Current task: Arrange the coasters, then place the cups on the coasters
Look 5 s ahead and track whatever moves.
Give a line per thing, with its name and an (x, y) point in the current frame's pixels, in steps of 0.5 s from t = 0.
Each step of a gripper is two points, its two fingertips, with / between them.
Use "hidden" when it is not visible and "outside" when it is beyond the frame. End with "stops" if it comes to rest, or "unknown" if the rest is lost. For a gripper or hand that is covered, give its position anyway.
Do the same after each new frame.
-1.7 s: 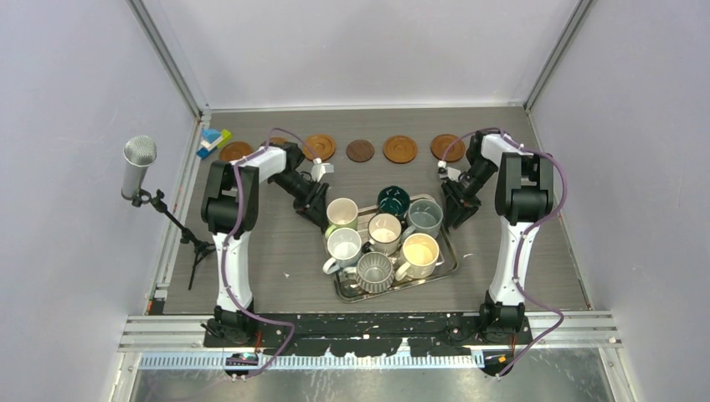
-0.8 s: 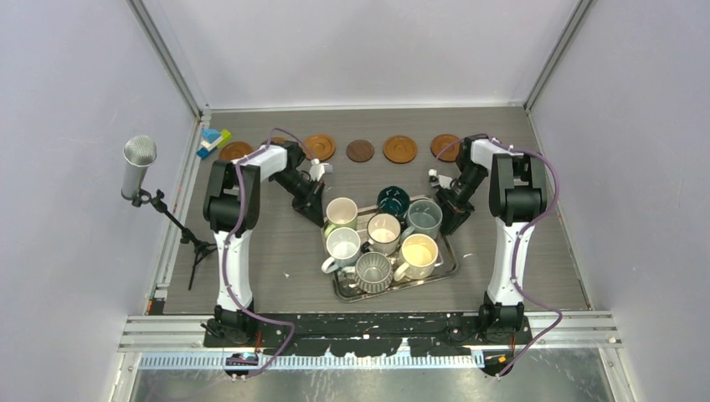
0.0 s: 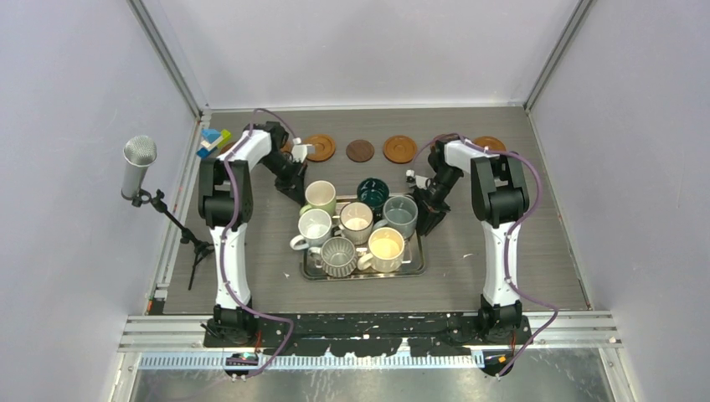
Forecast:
robot's left gripper: (304, 203)/(305, 203) (296, 197)/(304, 199) (270, 174)/(289, 181) (271, 164)/(292, 181) (281, 210)/(291, 232) (289, 231)/(297, 249) (256, 198)/(272, 219) (232, 179)/(252, 190) (229, 173)/(246, 178) (229, 166)/(244, 170) (225, 162)/(241, 166)
robot's right gripper: (420, 234)/(422, 234) (416, 227)/(422, 229) (429, 200)/(437, 199) (430, 163)/(451, 154) (430, 156)/(452, 149) (430, 160)/(452, 154) (431, 163)/(453, 158) stops

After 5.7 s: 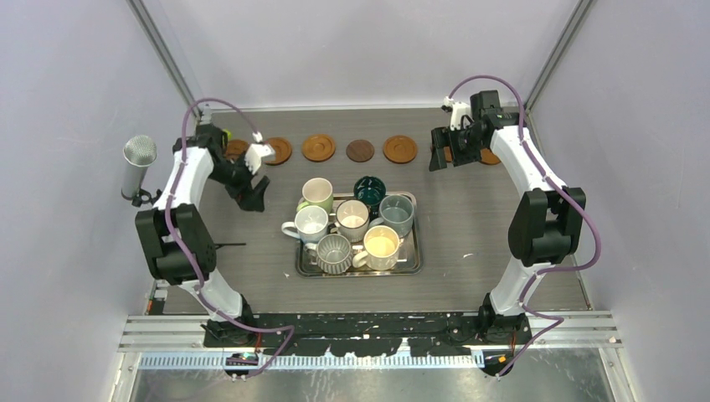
white and light blue mug: (308, 224) (308, 224) (310, 224) (312, 214) (322, 179) (317, 132) (254, 137) (236, 138) (231, 138) stops
robot's left gripper: (252, 191)/(264, 208) (284, 220)/(289, 238) (295, 231)/(296, 240) (290, 229)/(290, 234) (301, 198)/(302, 202) (307, 146)/(311, 148) (237, 152)/(241, 153) (229, 154)/(233, 155) (225, 159)/(229, 160) (222, 158)/(230, 159) (212, 156)/(237, 158)
robot's right gripper: (432, 169)/(454, 164) (430, 170)/(452, 166) (430, 171)/(451, 167) (430, 171)/(451, 167) (429, 171)/(450, 167) (427, 168)/(450, 164) (423, 166)/(444, 163) stops

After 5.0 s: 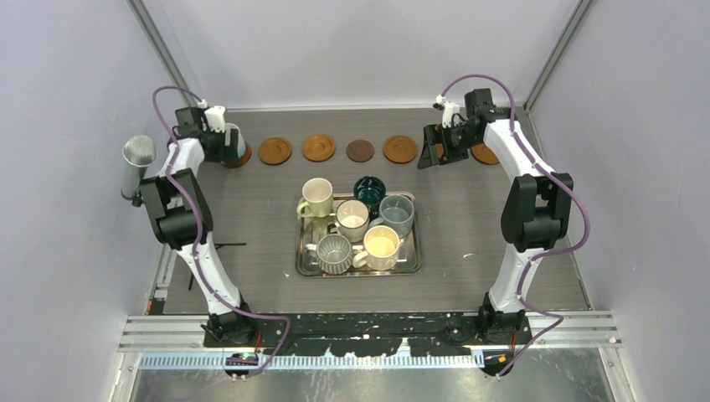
light green mug: (316, 197) (316, 197) (316, 197) (316, 197) (317, 197) (314, 190) (294, 150) (276, 132) (265, 134) (267, 136) (268, 139)
robot's left gripper: (212, 156)/(237, 159) (222, 151)/(249, 158) (267, 172)/(281, 191) (291, 209)/(303, 227) (298, 203)/(309, 214) (303, 207)/(306, 210) (288, 167)/(291, 169) (267, 146)/(271, 148) (261, 147)/(264, 148) (263, 149)/(266, 150) (262, 152)/(271, 155)

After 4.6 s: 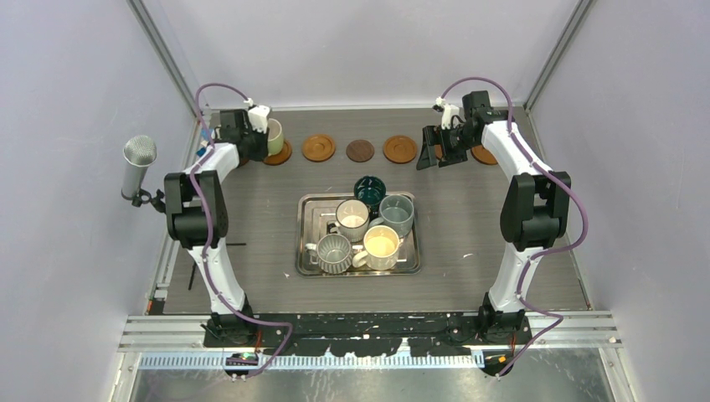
ribbed grey cup: (333, 253) (333, 253) (333, 253) (333, 253) (333, 253) (333, 253) (333, 253) (333, 252) (332, 247) (331, 204) (335, 127)
robot's left gripper: (263, 151)/(267, 152) (261, 152)/(272, 156) (243, 147)/(271, 155) (274, 146)/(297, 162) (301, 203)/(302, 227) (309, 233)/(304, 255) (314, 239)/(311, 252) (317, 241)/(314, 254) (315, 245)/(313, 251) (315, 213)/(314, 220) (319, 137)/(323, 141)

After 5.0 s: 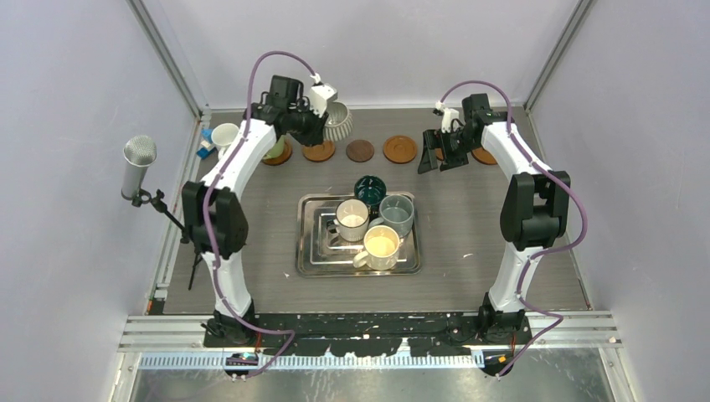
ribbed grey cup: (335, 121) (319, 130) (317, 131) (318, 135) stops
white mug with black rim: (352, 219) (352, 219) (352, 219) (352, 219) (352, 219) (352, 219) (352, 219) (352, 218) (352, 217) (329, 212) (334, 178)
robot's left gripper: (318, 137)/(322, 140) (306, 147)/(310, 149) (306, 146)/(311, 148) (307, 152)/(312, 154) (306, 154)/(313, 157) (295, 149)/(310, 158) (314, 197)/(323, 215) (325, 217)/(332, 235) (333, 218)/(335, 224) (313, 221)/(315, 224) (317, 185)/(319, 189)

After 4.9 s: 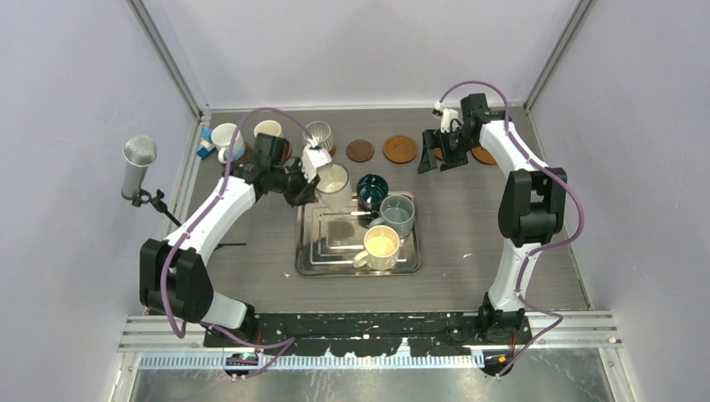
white mug with black rim: (332, 185) (351, 131) (367, 124) (361, 135) stops
robot's left gripper: (314, 195)/(316, 199) (335, 140)/(339, 144) (351, 137)/(355, 139) (348, 147)/(351, 149) (346, 149)/(350, 151) (348, 148)/(352, 150) (350, 149)/(353, 151) (347, 151)/(353, 155) (341, 158)/(354, 165) (321, 159)/(333, 172) (335, 196)/(347, 211)

